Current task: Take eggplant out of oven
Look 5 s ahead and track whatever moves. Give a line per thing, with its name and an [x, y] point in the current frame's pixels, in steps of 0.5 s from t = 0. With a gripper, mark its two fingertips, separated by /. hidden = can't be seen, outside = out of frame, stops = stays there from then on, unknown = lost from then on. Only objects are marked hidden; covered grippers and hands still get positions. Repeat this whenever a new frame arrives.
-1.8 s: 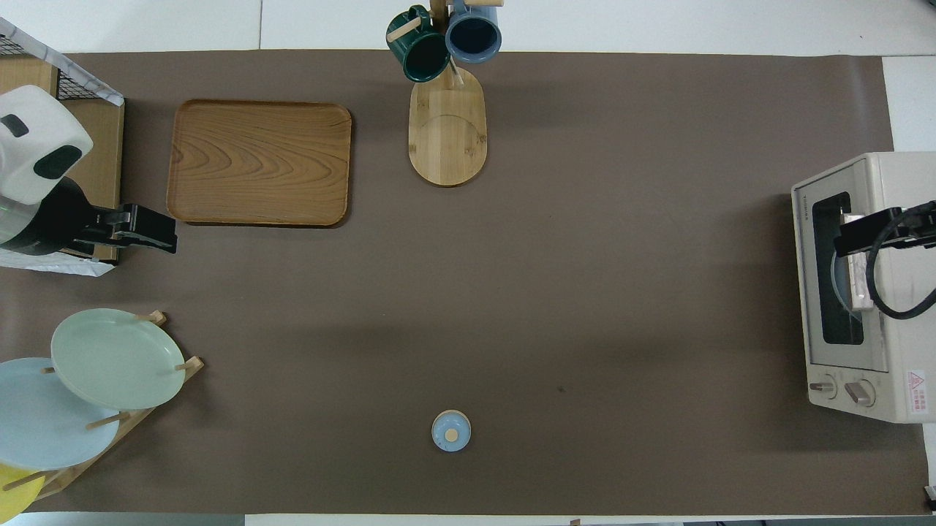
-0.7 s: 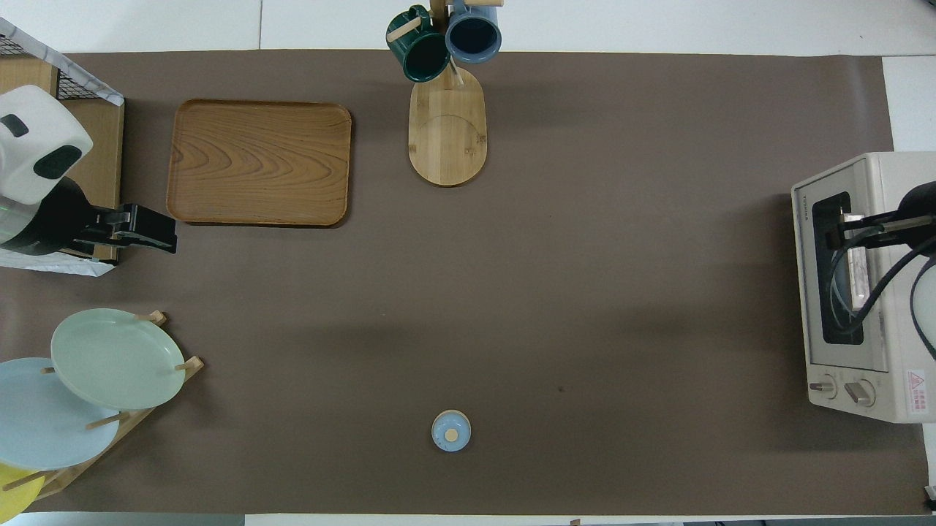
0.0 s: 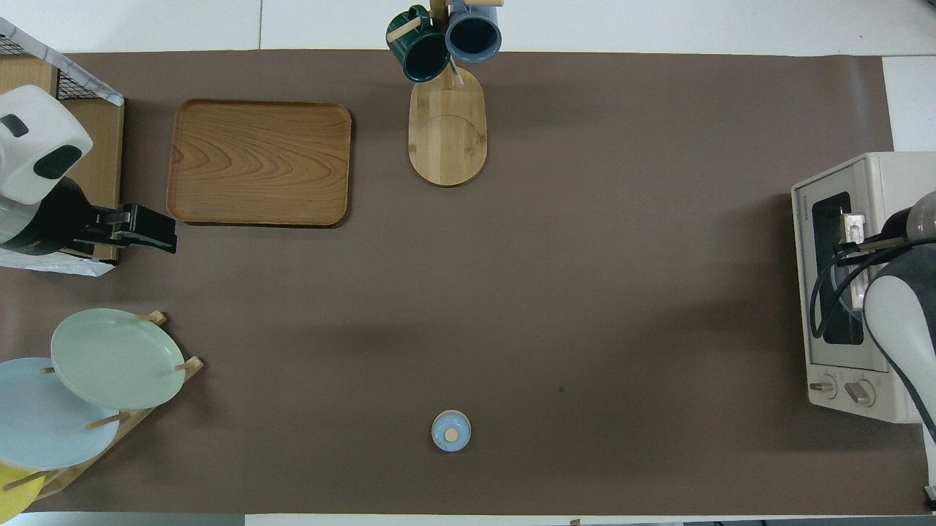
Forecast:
toaster oven door: [841, 266] [840, 266] [822, 267] [781, 271] [761, 274] stops
light blue plate: [873, 279] [873, 279] hidden hidden [873, 279] [873, 279] hidden hidden hidden [830, 271] [782, 267]
robot's right gripper: [852, 257]/[851, 257] [858, 258]/[857, 258] [825, 256]/[825, 256] [740, 250]/[739, 250] [701, 254]/[700, 254] [680, 248]/[679, 248] [720, 245]/[696, 247] [772, 268]/[749, 270] [782, 272]/[759, 275] [778, 275]/[761, 278] [732, 261]/[730, 261]

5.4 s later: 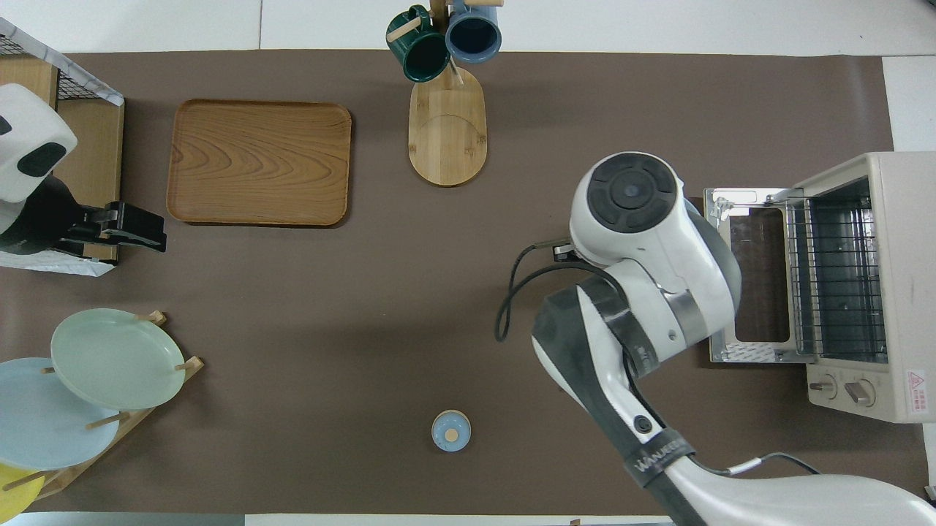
toaster oven door: [758, 275] [758, 275] [758, 275] [758, 275] [758, 275] [758, 275] [758, 275] [758, 275] [770, 273] [811, 268] [837, 266]
light blue plate: [686, 270] [529, 275] [483, 283] [471, 288] stops
dark purple eggplant: hidden [549, 262] [505, 276] [491, 283] stops
robot's left gripper: [156, 241]/[78, 245] [136, 238]/[58, 245] [130, 235]/[51, 243] [130, 230]/[51, 238] [142, 222]/[65, 229] [306, 228]/[240, 237] [454, 251]/[397, 255] [506, 272]/[453, 272] [515, 280]/[463, 279] [512, 283]/[462, 282] [506, 281]/[464, 280]
robot's right gripper: [599, 254]/[597, 254] [460, 280]/[458, 280] [433, 281]/[432, 281] [430, 271]/[416, 269] [523, 250]/[504, 249] [643, 266]/[634, 266] [692, 273]/[684, 273] [703, 274]/[694, 275] [720, 269]/[711, 271] [810, 258]/[799, 261] [850, 257]/[836, 260]

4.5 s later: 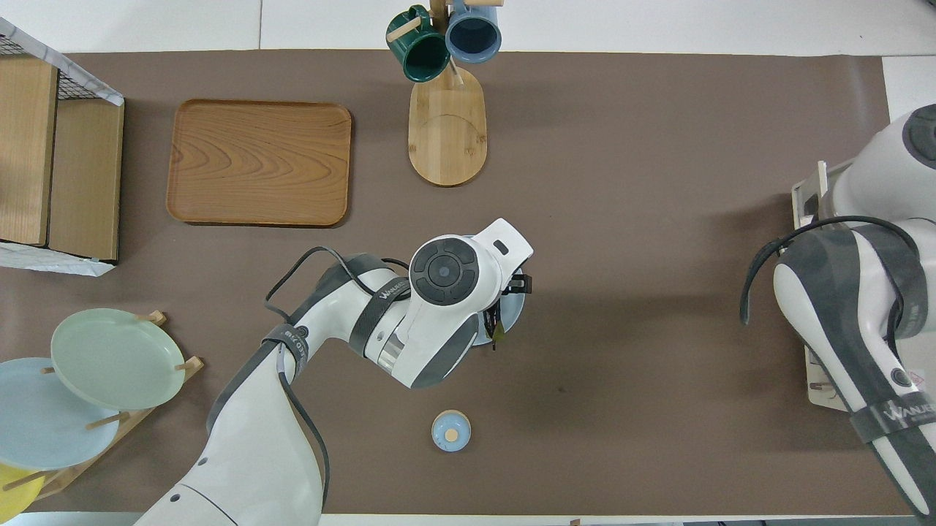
toaster oven door: [816, 267] [839, 266] stops
dark purple eggplant: [490, 288] [490, 288] [480, 285] [454, 272] [340, 208] [291, 178] [279, 167] [267, 157] stops
robot's left gripper: [512, 283]/[462, 282] [505, 281]/[465, 280] [497, 278]/[469, 278] [478, 267]/[455, 268] [353, 191]/[328, 195] [269, 156]/[247, 158] [271, 146]/[250, 148] [267, 148]/[225, 149] [194, 135]/[131, 139] [148, 194]/[73, 198] [148, 237]/[69, 241]
robot's right gripper: [815, 258]/[804, 261] [851, 256]/[837, 260] [864, 248]/[845, 251] [892, 242]/[821, 254] [894, 245]/[819, 253] [893, 245]/[817, 252] [913, 256]/[836, 262] [908, 257]/[832, 263] stops

